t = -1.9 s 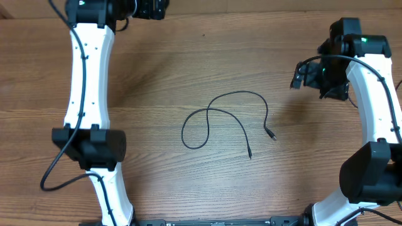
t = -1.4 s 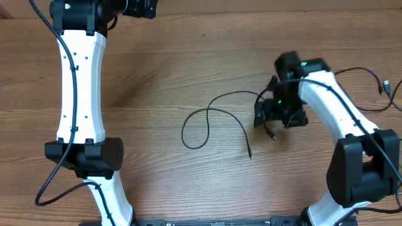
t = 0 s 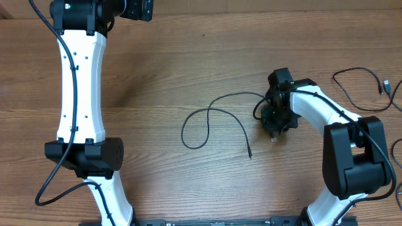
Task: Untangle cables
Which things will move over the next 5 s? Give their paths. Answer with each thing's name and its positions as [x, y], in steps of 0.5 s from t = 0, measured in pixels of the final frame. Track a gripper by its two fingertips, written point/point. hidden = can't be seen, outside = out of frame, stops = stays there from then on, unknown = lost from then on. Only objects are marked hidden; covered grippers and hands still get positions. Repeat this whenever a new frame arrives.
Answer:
thin black cable with black plugs: [225, 120] [228, 113] [253, 71] [278, 42] [296, 38] [307, 39] [317, 40] [317, 42] stops
robot's left gripper: outside/[152, 0] outside/[152, 0] outside/[152, 1] outside/[152, 3] outside/[156, 1] outside/[173, 4] outside/[174, 2] outside/[174, 0] outside outside outside
robot's right gripper: [270, 130]/[271, 130] [269, 121]/[269, 121] [288, 33]/[288, 33] [339, 2]/[339, 2] [338, 6]/[338, 6] [364, 35]/[364, 35] [363, 35]/[363, 35] [335, 46]/[338, 48] [323, 43]/[347, 56] [348, 14]/[377, 30] [342, 53]/[376, 69]

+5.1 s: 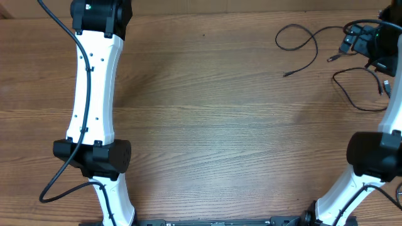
robot's right gripper: [342, 51]/[375, 67] [335, 43]/[366, 61] [336, 37]/[367, 54] [399, 54]/outside outside outside outside outside outside outside outside

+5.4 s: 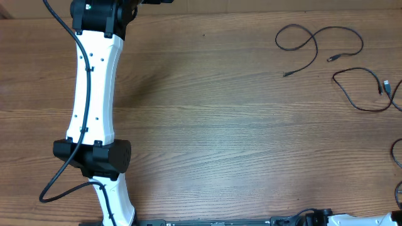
coiled black cable with silver plug: [399, 169] [399, 166] [396, 160] [389, 151] [373, 139] [354, 123] stops
robot's right gripper: outside outside outside [401, 140]/[401, 140] [358, 117]/[358, 117] [324, 92]/[345, 112] [388, 73]/outside outside outside outside outside

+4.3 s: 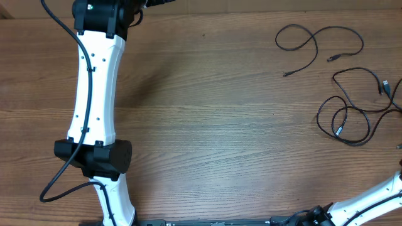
robot's right gripper: outside outside outside [389, 67]/outside [361, 64]/[383, 83] [349, 85]/[367, 112] [366, 78]/[368, 107] [379, 84]/[377, 113] [385, 97]/[384, 125] [380, 86]/[380, 114] [373, 94]/[374, 118]

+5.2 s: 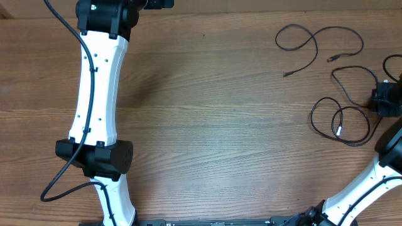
black cable with blue USB plug: [369, 88] [370, 80] [371, 82] [371, 81] [370, 80] [369, 78] [369, 79] [369, 81] stops
robot's right gripper: [373, 103]/[373, 109] [382, 96]/[382, 98] outside outside [368, 75]/[384, 95] [370, 83]/[388, 102] [370, 97]/[387, 117] [376, 94]/[395, 117] [381, 99]/outside [368, 115]/[387, 139] [365, 131]/[373, 141]

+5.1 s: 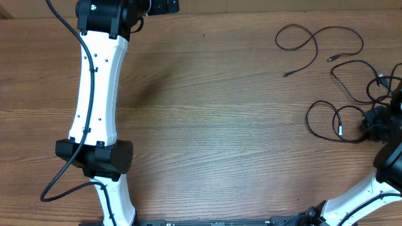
coiled black cable with silver plug: [347, 120] [354, 127] [359, 132] stops
robot's left gripper: outside outside outside outside outside outside [69, 33]/[120, 33] outside/[57, 110] [20, 176]/[69, 149] [43, 172]/[91, 169] [97, 157]/[139, 169]
robot's right gripper: [367, 133]/[371, 139] [373, 138]/[377, 143] [381, 150]/[385, 155] [380, 142]/[396, 169] outside [378, 94]/outside [398, 68]/outside outside [336, 4]/[367, 7] outside outside

